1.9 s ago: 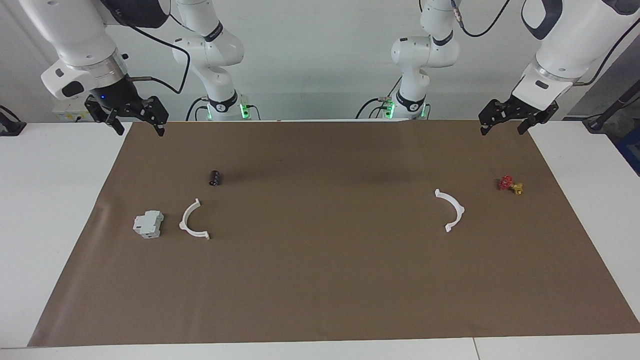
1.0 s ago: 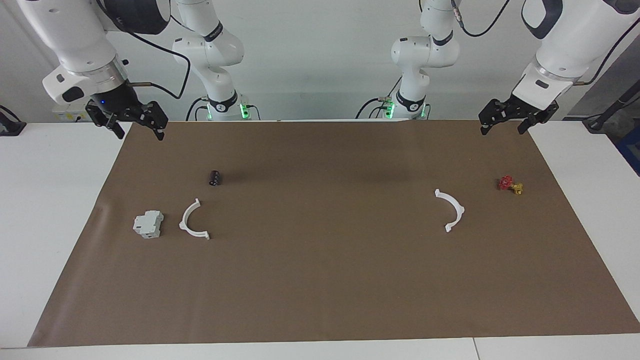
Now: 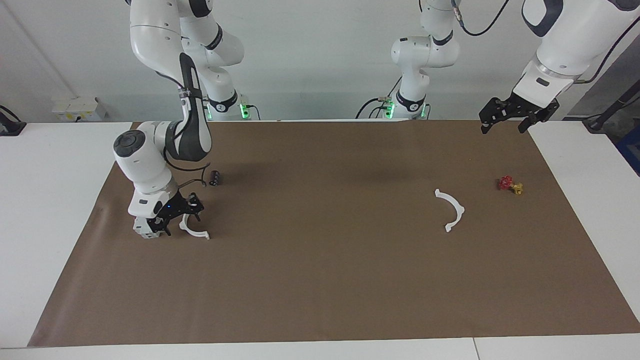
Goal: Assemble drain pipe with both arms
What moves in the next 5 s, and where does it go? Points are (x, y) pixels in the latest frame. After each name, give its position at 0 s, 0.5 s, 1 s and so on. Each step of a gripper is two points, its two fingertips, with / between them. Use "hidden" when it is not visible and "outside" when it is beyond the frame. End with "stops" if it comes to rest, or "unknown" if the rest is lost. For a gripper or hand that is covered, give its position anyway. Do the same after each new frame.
white half-ring pipe clamp: (193, 219) (193, 219) (197, 223) (260, 221) (307, 217) (329, 210) stops
robot's left gripper: (488, 130)/(523, 128) (488, 130)/(523, 128) (488, 130)/(523, 128) (488, 130)/(523, 128) (488, 130)/(523, 128) (488, 130)/(523, 128) (488, 130)/(523, 128) (488, 130)/(523, 128) (488, 130)/(523, 128) (482, 156)/(514, 154) (464, 191)/(491, 185)
robot's right gripper: (169, 233)/(197, 220) (173, 235)/(193, 224) (184, 233)/(190, 230) (249, 225)/(256, 224) (301, 224)/(307, 222) (318, 217)/(324, 215) (319, 217)/(324, 215) (319, 217)/(324, 215) (308, 215)/(333, 209) (249, 196)/(280, 193) (176, 178)/(210, 179)

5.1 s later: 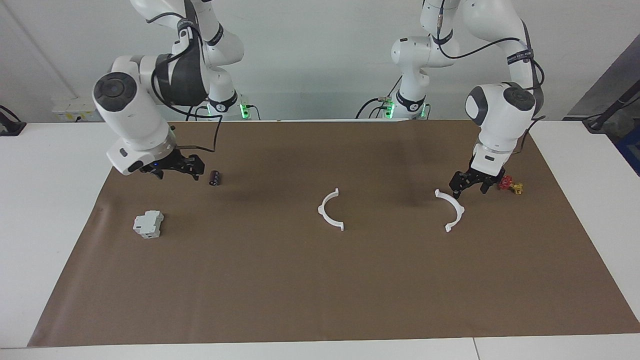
white half-ring pipe clamp: (451, 210) (451, 210) (451, 210) (451, 210) (451, 210) (451, 210) (450, 209) (430, 208) (387, 208) (362, 210) (358, 210)
robot's left gripper: (460, 196)/(485, 191) (455, 196)/(479, 190) (444, 206)/(466, 198) (446, 206)/(467, 198) (447, 207)/(463, 200) (448, 206)/(464, 201) (450, 204)/(458, 202) (445, 204)/(447, 204) (379, 198)/(380, 198) (367, 206)/(369, 206) (360, 204)/(361, 204)
robot's right gripper: (162, 176)/(195, 177) (113, 166)/(146, 166) (135, 157)/(170, 158) (122, 133)/(160, 135) (120, 125)/(158, 127) stops

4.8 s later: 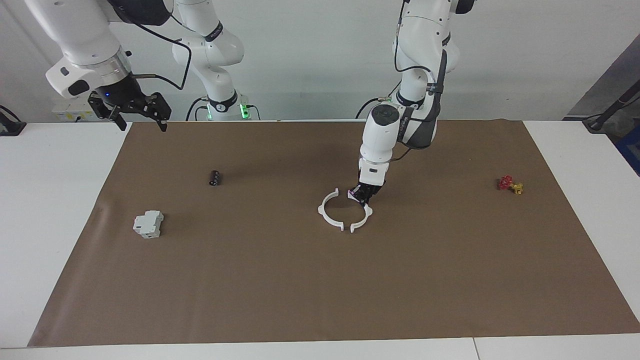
robot's left gripper: (364, 206)/(365, 205) (355, 202)/(357, 202) (353, 201)/(355, 201) (351, 200)/(352, 199) (346, 204)/(359, 195) (355, 205)/(373, 191) (439, 167)/(466, 158) (494, 139)/(528, 139) (505, 125)/(542, 124) (502, 126)/(540, 130) (507, 126)/(547, 130)

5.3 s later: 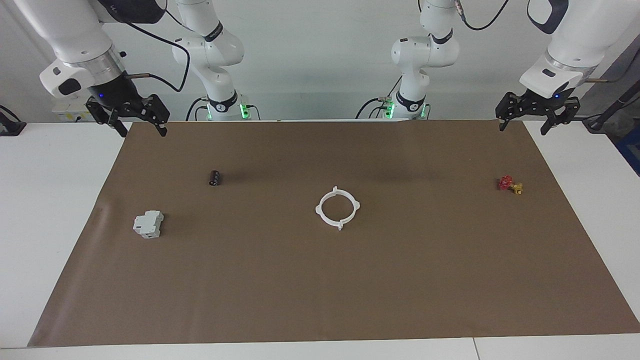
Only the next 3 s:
robot's left gripper: (505, 127)/(544, 130) (503, 128)/(541, 130) (503, 128)/(541, 130) (502, 128)/(540, 130) (495, 130)/(532, 130) stops

